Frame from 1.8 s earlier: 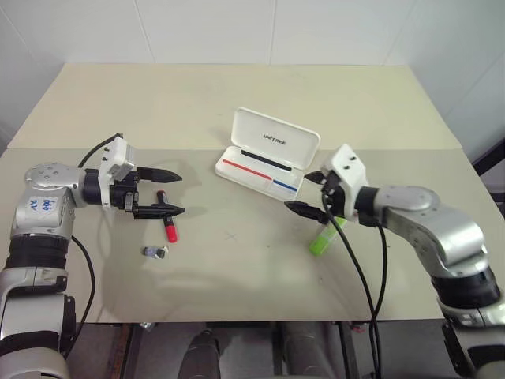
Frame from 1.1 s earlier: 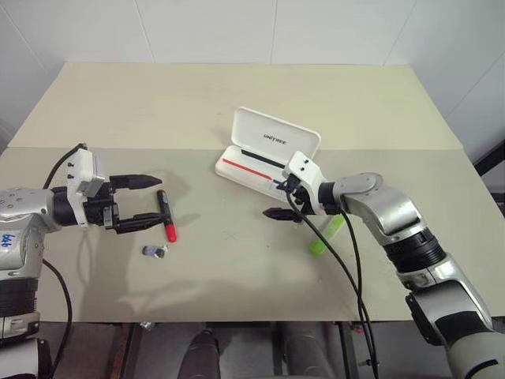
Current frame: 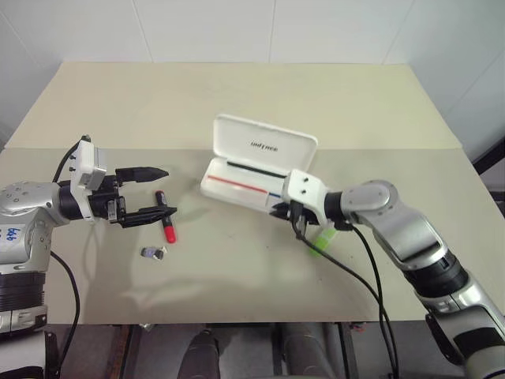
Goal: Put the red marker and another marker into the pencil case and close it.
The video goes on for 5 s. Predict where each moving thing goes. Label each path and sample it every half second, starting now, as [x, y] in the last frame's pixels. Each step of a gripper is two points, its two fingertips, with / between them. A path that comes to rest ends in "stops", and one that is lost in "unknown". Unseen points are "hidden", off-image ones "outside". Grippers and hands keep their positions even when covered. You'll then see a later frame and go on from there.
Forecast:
white pencil case: [258, 165] [256, 190] [252, 201] [249, 209] stops
red and black marker: [167, 216] [167, 216] [167, 216] [167, 216] [167, 216] [167, 216] [167, 216] [156, 218] [151, 168] [219, 163] [248, 197]
left gripper: [169, 174]/[177, 209] [167, 174]/[176, 209] [166, 176]/[175, 210] [163, 177]/[174, 210] [158, 187]/[177, 209] [153, 197]/[180, 208] [157, 203]/[185, 206] [154, 203]/[166, 204] [156, 151]/[166, 156] [235, 148]/[239, 159] [266, 188]/[269, 199]
right gripper: [273, 205]/[269, 213] [275, 222]/[273, 240] [273, 226]/[273, 257] [271, 227]/[272, 268] [284, 221]/[284, 262] [296, 215]/[296, 255] [302, 212]/[301, 253] [303, 211]/[301, 251] [306, 205]/[303, 246] [314, 199]/[309, 239] [321, 205]/[312, 244]

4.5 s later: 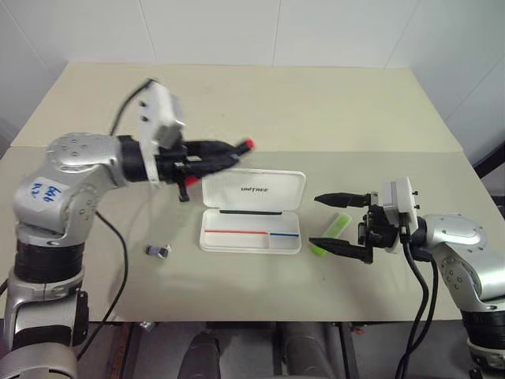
red and black marker: [219, 163] [248, 197] [258, 217] [254, 218] stops
green highlighter: [331, 234] [331, 234] [331, 234] [331, 234] [331, 234] [334, 235] [336, 235] [334, 235] [336, 235] [339, 224] [304, 177]
left gripper: [235, 148]/[239, 159] [266, 188]/[269, 199] [278, 205]/[280, 218] [277, 200]/[279, 227] [261, 177]/[264, 219] [243, 166]/[243, 213] [239, 170]/[237, 218] [238, 170]/[236, 219] [238, 168]/[235, 218] [226, 167]/[228, 215] [207, 170]/[208, 218]
right gripper: [314, 199]/[309, 239] [321, 205]/[312, 244] [326, 207]/[315, 246] [332, 204]/[317, 240] [351, 207]/[325, 228] [359, 214]/[328, 223] [358, 218]/[328, 225] [351, 220]/[322, 226] [342, 222]/[320, 225] [342, 210]/[325, 217] [303, 160]/[290, 174]

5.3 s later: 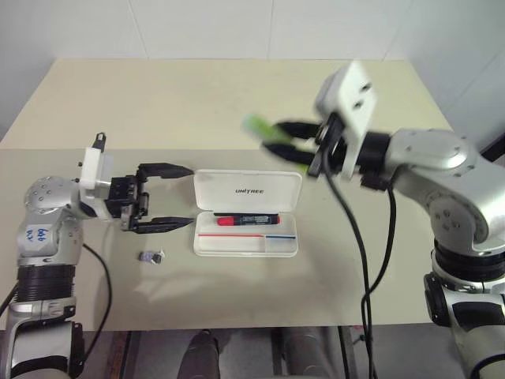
green highlighter: [278, 144] [234, 235] [230, 236] stops
left gripper: [194, 172]/[195, 220] [170, 191]/[171, 234] [170, 193]/[175, 236] [170, 192]/[176, 235] [170, 190]/[178, 232] [170, 188]/[180, 230] [172, 189]/[182, 231] [174, 189]/[185, 230] [163, 192]/[181, 228] [147, 197]/[170, 229] [145, 197]/[168, 228]
right gripper: [274, 125]/[262, 144] [225, 223]/[219, 244] [219, 227]/[215, 246] [216, 220]/[214, 252] [222, 210]/[219, 248] [228, 204]/[223, 240] [229, 203]/[224, 239] [229, 212]/[226, 250] [244, 212]/[241, 252] [238, 228]/[237, 268] [228, 236]/[228, 276]

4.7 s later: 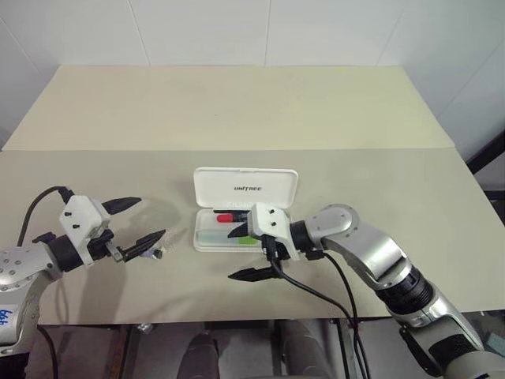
small wrapped eraser: [155, 252] [155, 252] [155, 252] [155, 252] [155, 252] [155, 252] [155, 252] [155, 248] [162, 225] [188, 185] [223, 181]
left gripper: [142, 199]/[166, 230] [146, 196]/[170, 227] [149, 198]/[172, 231] [142, 222]/[167, 249] [138, 241]/[163, 265] [153, 237]/[159, 271] [162, 235]/[154, 272] [162, 242]/[158, 258] [167, 222]/[165, 230] [194, 183]/[193, 192] [230, 177]/[230, 188]
right gripper: [227, 236]/[228, 276] [228, 236]/[228, 275] [233, 227]/[233, 267] [261, 214]/[259, 252] [290, 209]/[285, 245] [306, 211]/[301, 247] [320, 213]/[313, 252] [323, 209]/[314, 247] [325, 205]/[315, 243] [332, 199]/[321, 237] [341, 202]/[329, 242]

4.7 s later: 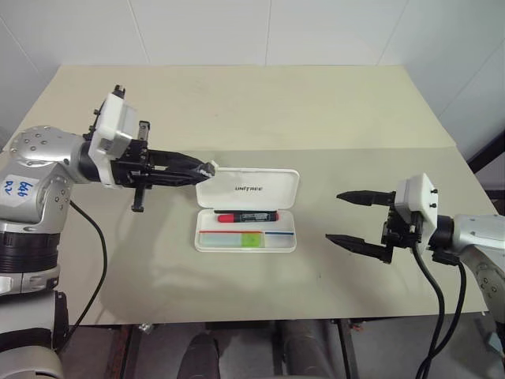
small wrapped eraser: [203, 169] [236, 188] [270, 208] [286, 226] [283, 236] stops
left gripper: [209, 166]/[210, 177] [243, 185]/[243, 195] [277, 205]/[277, 213] [292, 222]/[291, 231] [291, 223]/[290, 247] [295, 199]/[296, 238] [284, 148]/[281, 190] [228, 133]/[229, 154] [196, 137]/[196, 141] [220, 169]/[221, 172] [233, 179]/[234, 182]
right gripper: [336, 197]/[325, 235] [344, 206]/[332, 246] [353, 216]/[338, 257] [356, 222]/[341, 263] [354, 219]/[339, 259] [354, 216]/[337, 255] [346, 201]/[331, 242] [339, 185]/[326, 227] stops

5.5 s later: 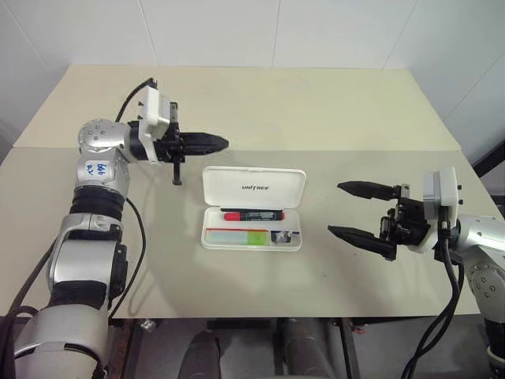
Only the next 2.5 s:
white pencil case: [253, 208] [253, 208] [252, 226] stops
left gripper: [228, 142]/[228, 145] [205, 170]/[205, 174] [232, 193]/[232, 196] [236, 222]/[235, 225] [243, 197]/[242, 205] [227, 183]/[226, 211]

